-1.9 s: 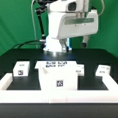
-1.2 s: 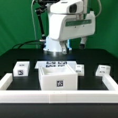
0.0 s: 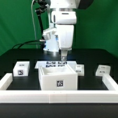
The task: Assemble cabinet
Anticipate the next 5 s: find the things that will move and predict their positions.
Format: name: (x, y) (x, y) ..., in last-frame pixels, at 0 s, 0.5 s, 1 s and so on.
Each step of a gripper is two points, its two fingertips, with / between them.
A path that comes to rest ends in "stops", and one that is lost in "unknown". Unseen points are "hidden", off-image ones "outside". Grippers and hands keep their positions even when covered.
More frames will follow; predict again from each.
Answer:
white cabinet body: (58, 78) (58, 78) (58, 78) (58, 78) (58, 78) (58, 78) (58, 77) (65, 78) (77, 80) (87, 82) (91, 83)
gripper: (63, 61)/(59, 56) (62, 61)/(57, 56) (62, 67)/(56, 61) (62, 72)/(56, 65) (62, 76)/(57, 69) (59, 73)/(58, 71) (59, 72)/(58, 72) (68, 73)/(68, 73) (83, 75)/(83, 75) (93, 79)/(93, 78) (97, 79)/(97, 79)

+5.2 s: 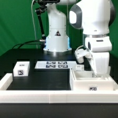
white cabinet door: (103, 71) (103, 71) (103, 71) (103, 71) (103, 71) (103, 71) (103, 71) (103, 71) (99, 68) (91, 63) (91, 64)
gripper: (95, 77)/(95, 77) (94, 71)/(91, 66) (96, 63)/(96, 58) (95, 64)/(96, 58) (101, 67)/(102, 61) (102, 71)/(104, 65) (103, 70)/(104, 67) (103, 69)/(103, 69) (99, 64)/(99, 63) (90, 61)/(90, 61) (89, 63)/(88, 63)

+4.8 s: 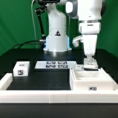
white cabinet door: (91, 64) (91, 64) (91, 65) (92, 66) (92, 66) (94, 68) (96, 70) (97, 71) (99, 74) (100, 75) (100, 76)
gripper: (89, 62)/(89, 61) (89, 63)/(89, 63) (90, 63)/(89, 63) (90, 64)/(90, 63) (91, 64)/(91, 64) (93, 66)/(93, 65) (95, 68)/(95, 68) (95, 69)/(95, 68) (97, 72)/(97, 72) (98, 74)/(98, 73) (99, 76)/(97, 72)

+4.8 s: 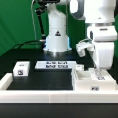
gripper: (99, 75)/(97, 72) (100, 77)/(96, 70) (96, 75)/(94, 68) (96, 67)/(94, 61) (91, 61)/(91, 57) (86, 62)/(88, 58) (83, 64)/(84, 59) (80, 66)/(81, 61) (77, 71)/(79, 65) (78, 70)/(79, 67) (78, 69)/(78, 68)

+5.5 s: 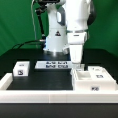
white cabinet door: (78, 69) (79, 67) (79, 64) (79, 64) (79, 65) (79, 65) (79, 65) (80, 65) (80, 67) (81, 68) (83, 70)
gripper: (78, 66)/(78, 66) (80, 62)/(80, 62) (80, 62)/(80, 61) (80, 61)/(80, 61) (79, 62)/(79, 62) (79, 62)/(79, 62) (79, 62)/(79, 62) (80, 63)/(79, 62) (80, 65)/(80, 64) (80, 66)/(80, 65) (82, 68)/(82, 67)

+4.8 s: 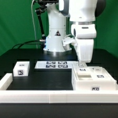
white cabinet door: (82, 68) (84, 73) (85, 75) (85, 76) stops
gripper: (81, 66)/(81, 66) (83, 71)/(83, 70) (84, 73)/(84, 72) (85, 74)/(84, 73) (82, 71)/(80, 67) (72, 62)/(74, 59) (76, 57)/(83, 57) (76, 58)/(82, 57) (73, 58)/(86, 57) (71, 58)/(88, 57) (71, 63)/(91, 62)

